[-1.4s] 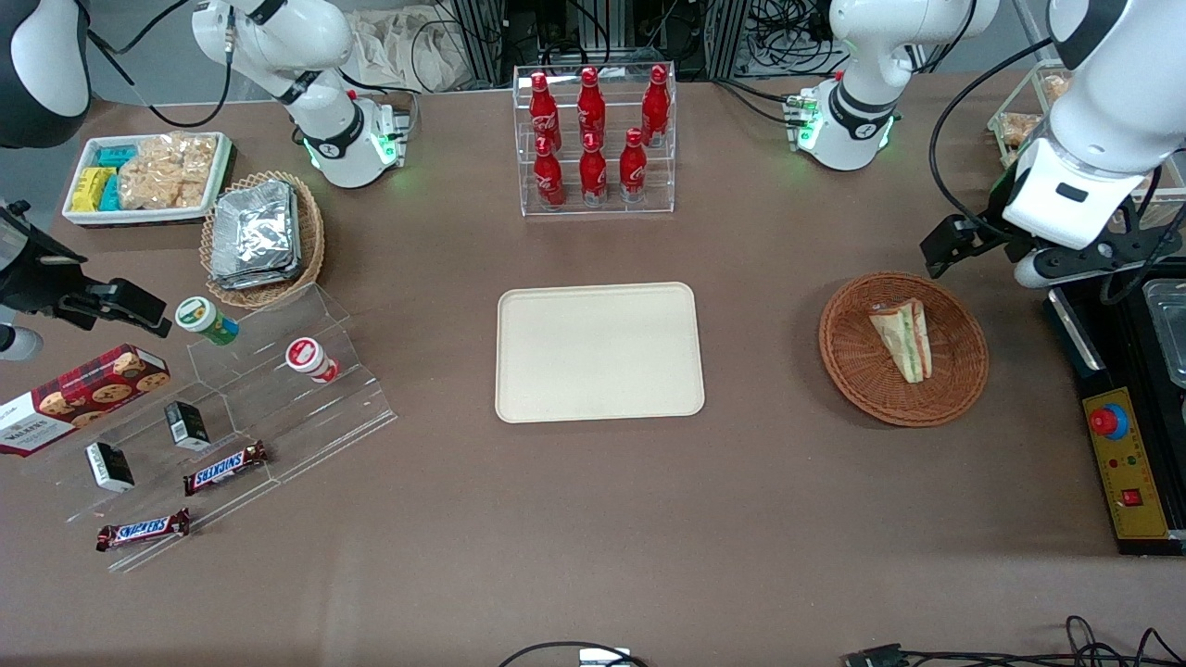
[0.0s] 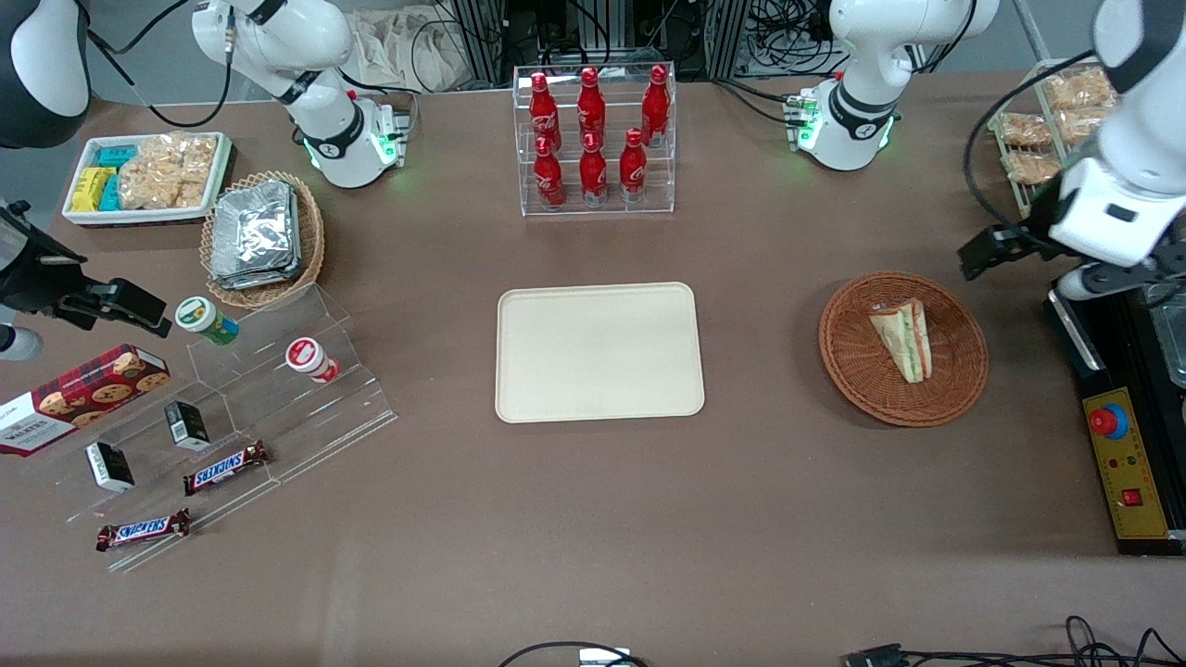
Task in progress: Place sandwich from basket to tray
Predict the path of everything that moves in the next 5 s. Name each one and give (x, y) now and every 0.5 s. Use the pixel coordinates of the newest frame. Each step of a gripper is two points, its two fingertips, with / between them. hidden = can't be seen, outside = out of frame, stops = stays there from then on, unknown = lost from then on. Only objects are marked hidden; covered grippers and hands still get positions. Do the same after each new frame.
wrapped triangular sandwich: (902, 339) (902, 339) (902, 339) (902, 339) (902, 339) (904, 339) (932, 328) (960, 317) (994, 287) (882, 295) (765, 302)
gripper: (976, 272)/(1046, 254) (1019, 262)/(1088, 244) (959, 304)/(1017, 288) (910, 331)/(959, 316) (892, 341)/(938, 327) (886, 337)/(921, 326) (893, 333)/(908, 328) (936, 311)/(946, 308) (988, 272)/(1002, 269) (859, 264)/(874, 264) (728, 265)/(741, 263)

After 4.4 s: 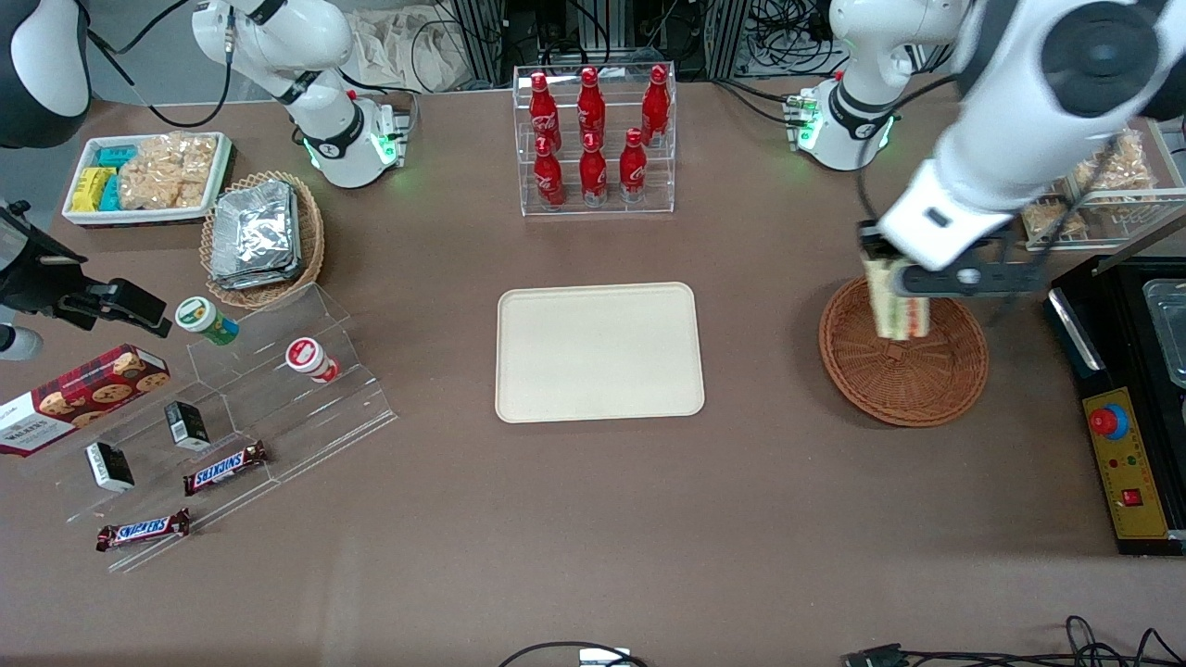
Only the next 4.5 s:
wrapped triangular sandwich: (897, 295) (780, 301) (711, 333) hidden hidden (665, 352) stops
gripper: (884, 263)/(899, 263) (732, 263)/(746, 262) (700, 310)/(712, 309) (679, 341)/(687, 340) (661, 343)/(670, 343) (659, 339)/(677, 339) (645, 340)/(692, 337) (655, 347)/(706, 341) (729, 327)/(793, 312) (932, 301)/(1004, 288)

